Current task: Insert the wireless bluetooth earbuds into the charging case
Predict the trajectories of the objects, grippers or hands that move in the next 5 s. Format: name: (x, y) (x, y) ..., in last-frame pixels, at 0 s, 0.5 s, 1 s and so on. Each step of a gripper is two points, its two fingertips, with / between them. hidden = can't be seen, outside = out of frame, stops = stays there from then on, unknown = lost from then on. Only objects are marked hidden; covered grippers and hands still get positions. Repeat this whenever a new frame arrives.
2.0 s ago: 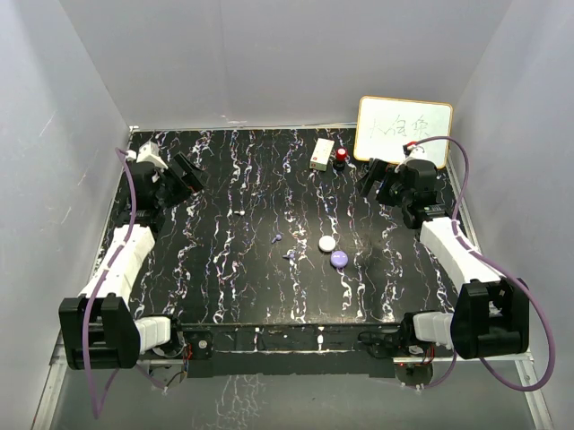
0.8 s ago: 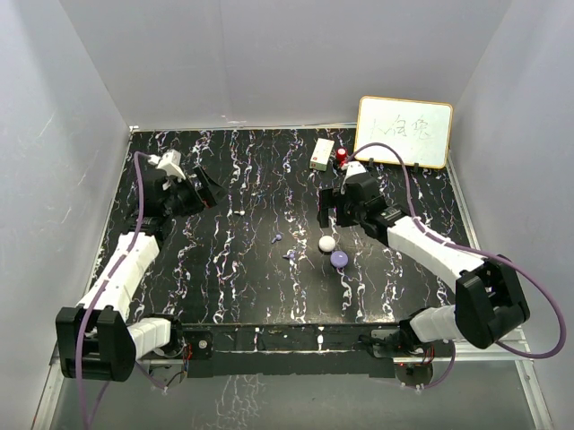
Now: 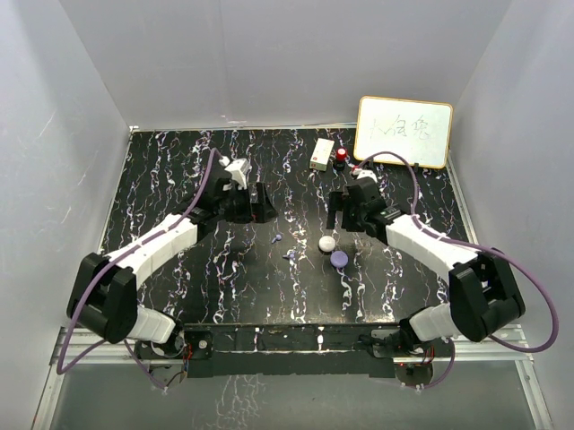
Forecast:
white charging case: (327, 244) (327, 244) (327, 244) hidden hidden hidden hidden (286, 219) (283, 221) hidden hidden
robot's left gripper: (251, 214)/(277, 213) (251, 213)/(278, 214) (243, 210)/(271, 212) (239, 216)/(267, 217) (237, 218)/(266, 219) (246, 220)/(272, 220) (255, 220)/(271, 215) (265, 216)/(276, 211) (272, 218)/(281, 213) (274, 221)/(281, 217) (278, 221)/(282, 219)
robot's right gripper: (327, 223)/(358, 225) (319, 239)/(348, 238) (314, 251)/(342, 247) (317, 246)/(336, 243) (317, 246)/(337, 242) (315, 241)/(330, 237) (289, 221)/(302, 214) (279, 228)/(290, 218) (276, 229)/(287, 219) stops

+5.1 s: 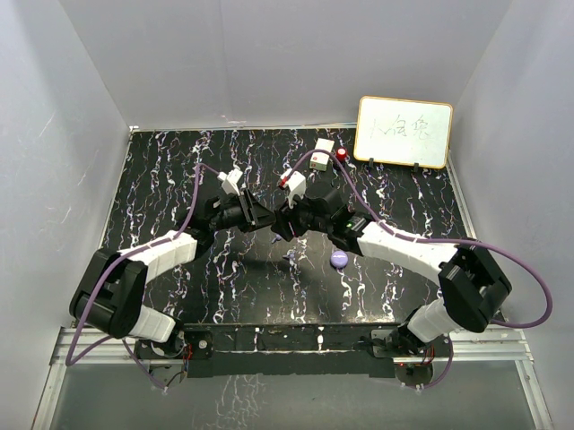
white charging case: hidden hidden (285, 212) (291, 200) (293, 199) (295, 200) stops
robot's left gripper: (278, 221)/(281, 219) (279, 221)/(282, 219) (278, 214)/(281, 212) (290, 199)/(291, 198) (292, 196)/(292, 194) (296, 199)/(296, 197) stops
robot's right gripper: (272, 228)/(283, 217) (266, 229)/(286, 211) (312, 182)/(331, 177) (305, 199)/(313, 202) (303, 198)/(309, 204) (302, 195)/(304, 201) stops

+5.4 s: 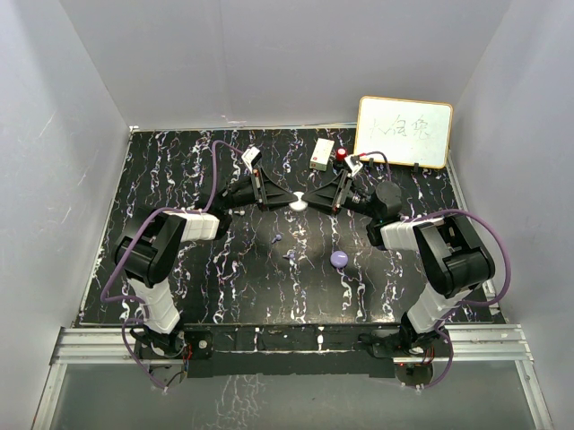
white charging case: (299, 202) (299, 202) (299, 202) (299, 202) (299, 202) (302, 204) (306, 207) stops
robot's left gripper: (298, 200)/(298, 197) (298, 200)/(298, 197) (298, 200)/(298, 197) (298, 200)/(298, 198) (299, 201)/(299, 198) (296, 210)/(300, 198) (275, 211)/(292, 202) (282, 222)/(302, 216) (283, 221)/(303, 214) (285, 220)/(305, 213) (276, 221)/(299, 215)
robot's right gripper: (302, 196)/(301, 199) (303, 196)/(302, 199) (303, 196)/(302, 200) (303, 197)/(302, 200) (302, 198)/(302, 200) (304, 197)/(304, 199) (311, 200)/(313, 202) stops

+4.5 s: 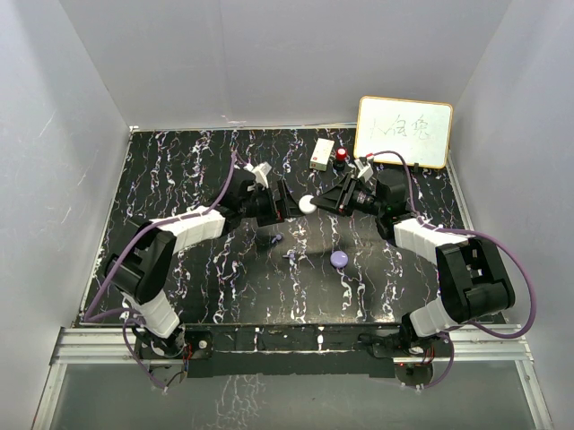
robot's left gripper: (284, 220)/(305, 213) (277, 221)/(299, 215) (276, 215)/(299, 209) (278, 217)/(301, 212) (283, 221)/(305, 215) (286, 218)/(308, 212) (259, 218)/(286, 212) (223, 224)/(252, 219) (222, 237)/(249, 233) (224, 255)/(250, 251) (222, 264)/(244, 261)

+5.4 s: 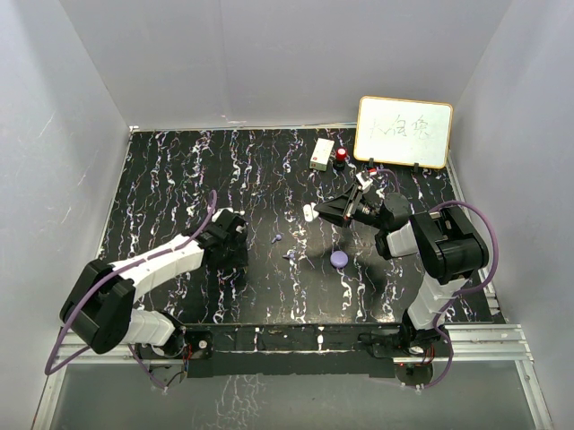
robot's left gripper: (224, 266)/(243, 263) (229, 229)/(252, 226) (223, 217)/(245, 217) (227, 210)/(248, 212) (230, 211)/(250, 213) (231, 210)/(249, 212) (230, 209)/(246, 211) (234, 209)/(249, 212) (236, 211)/(251, 213) (237, 215)/(252, 217) (239, 219)/(253, 220)

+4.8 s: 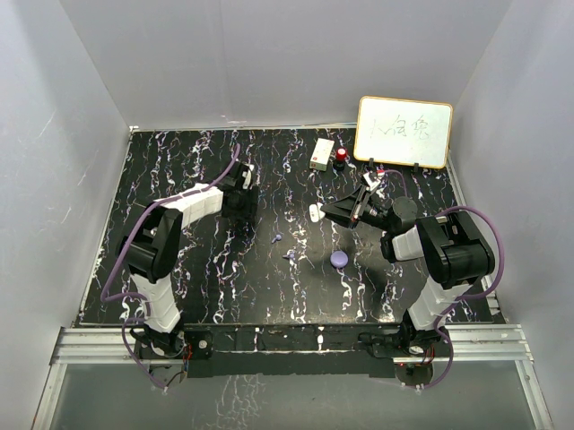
white earbud: hidden hidden hidden hidden hidden hidden hidden (305, 180) (310, 185) (314, 190) (315, 192)
robot's left gripper: (240, 219)/(254, 220) (235, 219)/(248, 221) (238, 214)/(247, 215) (239, 213)/(245, 214) (240, 213)/(244, 213) (255, 188)/(258, 188) (281, 174)/(284, 174) (307, 181)/(309, 183) (311, 187)/(313, 189) (314, 190)/(316, 192) (314, 194)/(316, 195)
robot's right gripper: (321, 207)/(320, 210) (321, 207)/(320, 210) (321, 208)/(320, 210) (321, 208)/(320, 210) (320, 209)/(320, 212) (320, 209)/(320, 212) (320, 206)/(320, 209) (320, 205)/(320, 208) (320, 199)/(320, 203) stops

